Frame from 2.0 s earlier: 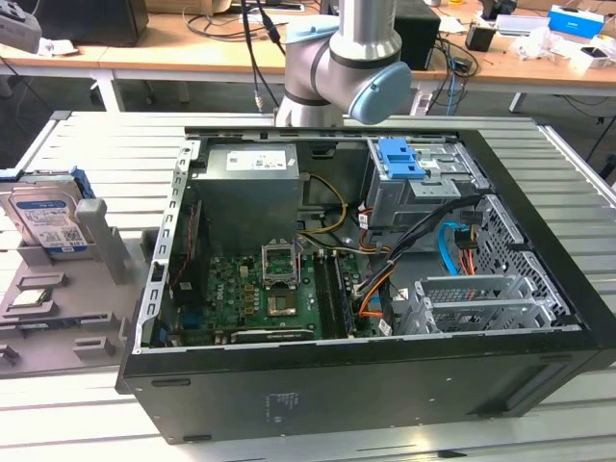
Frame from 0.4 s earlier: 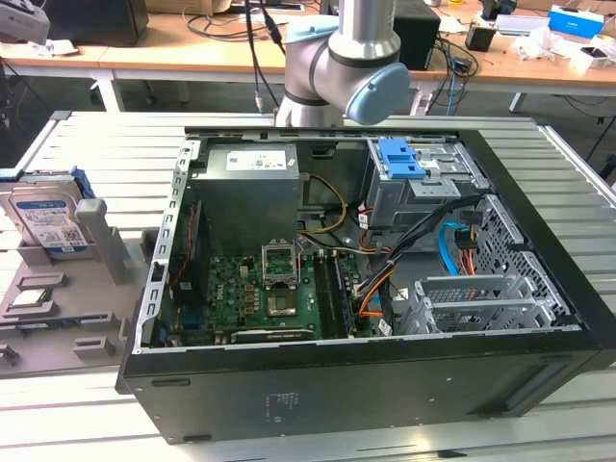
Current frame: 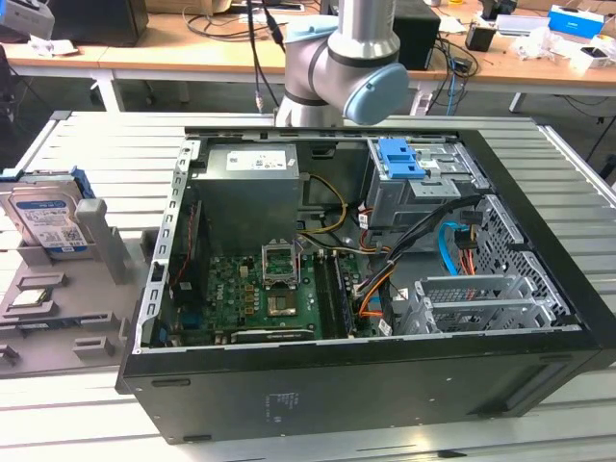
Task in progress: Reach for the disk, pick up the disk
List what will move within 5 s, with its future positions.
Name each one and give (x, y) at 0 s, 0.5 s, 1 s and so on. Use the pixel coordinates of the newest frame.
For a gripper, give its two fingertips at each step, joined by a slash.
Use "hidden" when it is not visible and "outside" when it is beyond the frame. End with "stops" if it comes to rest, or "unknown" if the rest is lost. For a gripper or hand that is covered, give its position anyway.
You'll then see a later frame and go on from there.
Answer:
black robot gripper: outside (0, 162)/(15, 138) (1, 162)/(17, 139) (2, 164)/(20, 141) (3, 169)/(21, 146) (5, 175)/(22, 152) (6, 182)/(23, 158) (9, 189)/(25, 166) (11, 197)/(27, 174) (13, 205)/(29, 183) (17, 211)/(32, 188)

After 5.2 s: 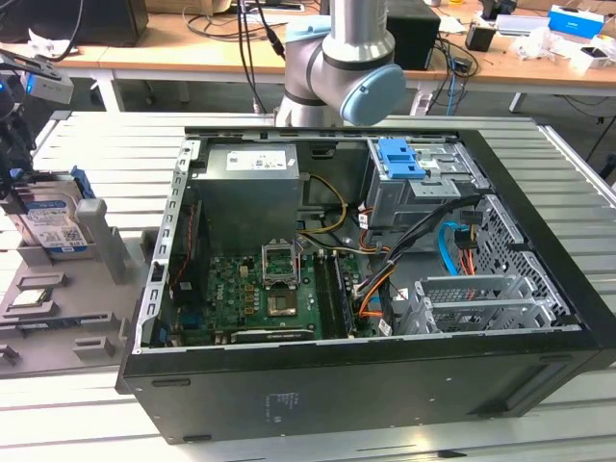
hard disk in blue caddy: (50, 216) (50, 216) (50, 216) (50, 216) (49, 214) (48, 211) (47, 209) (46, 206) (43, 199) (41, 193) (38, 186)
black robot gripper: (17, 212)/(33, 189) (20, 210)/(30, 192) (21, 209)/(28, 193) (21, 209)/(28, 193) (20, 207)/(27, 192) (19, 205)/(26, 190) (18, 203)/(24, 187) (16, 200)/(23, 185) (13, 193)/(20, 177) (9, 185)/(16, 170) (5, 177)/(12, 162)

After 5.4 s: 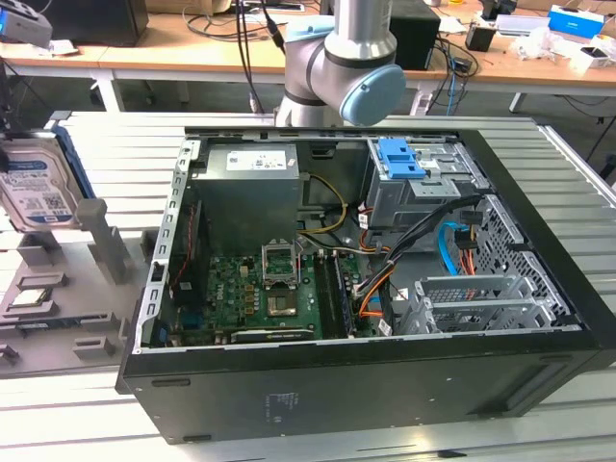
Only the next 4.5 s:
hard disk in blue caddy: (36, 181) (33, 176) (31, 171) (29, 165) (26, 158) (23, 151) (20, 142) (16, 135) (13, 127) (9, 118)

